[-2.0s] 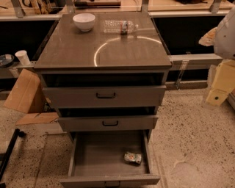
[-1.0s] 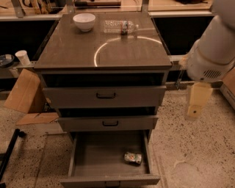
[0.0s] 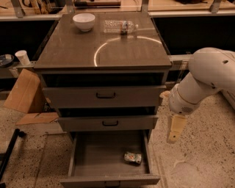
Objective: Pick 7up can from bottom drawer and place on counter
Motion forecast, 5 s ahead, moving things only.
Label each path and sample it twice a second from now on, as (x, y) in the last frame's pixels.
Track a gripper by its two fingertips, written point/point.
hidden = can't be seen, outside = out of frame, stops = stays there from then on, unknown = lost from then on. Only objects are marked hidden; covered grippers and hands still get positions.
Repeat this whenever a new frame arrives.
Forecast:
robot gripper: (160, 96)/(171, 142) (157, 99)/(169, 144) (151, 106)/(163, 149) (145, 115)/(157, 156) (140, 124)/(152, 161) (137, 130)/(147, 166) (137, 131)/(147, 167) (136, 136)/(146, 169) (135, 138)/(144, 170) (133, 138)/(143, 170) (132, 139)/(140, 169)

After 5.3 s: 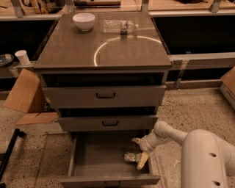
crumpled 7up can: (133, 158) (133, 158) (133, 158) (133, 158) (133, 158) (132, 158) (132, 157) (133, 155) (134, 153) (134, 151) (131, 149)
robot gripper: (132, 140)/(139, 169) (132, 141)/(137, 169) (133, 142)/(136, 169) (135, 143)/(137, 169) (134, 146)/(136, 167) (132, 150)/(133, 164) (131, 151)/(132, 163) (132, 149)/(134, 161) (133, 147)/(135, 159) (132, 145)/(136, 158) (130, 142)/(134, 156)

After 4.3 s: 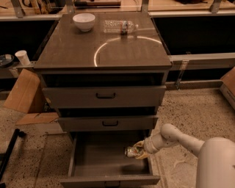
crumpled 7up can: (134, 152) (132, 150) (129, 148) (128, 147) (127, 146) (124, 134) (122, 123) (120, 112) (117, 102) (120, 78) (124, 60)
robot gripper: (133, 146)/(136, 158) (131, 143)/(135, 157) (128, 141)/(133, 156) (126, 139)/(132, 154) (125, 138)/(131, 153) (122, 126)/(129, 142) (119, 114)/(127, 131) (117, 103)/(125, 120) (115, 93)/(122, 110) (118, 68)/(125, 87) (123, 50)/(127, 69)

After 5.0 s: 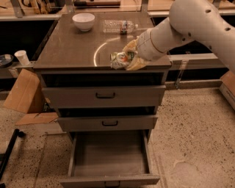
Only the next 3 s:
crumpled 7up can: (124, 60) (128, 53) (132, 47) (135, 43) (135, 46) (136, 51) (135, 50)
robot gripper: (123, 50)/(127, 69) (128, 44)/(131, 62) (132, 38)/(134, 55) (136, 34)/(136, 51) (137, 36)/(136, 54) (139, 30)/(137, 55) (148, 14)/(140, 57)

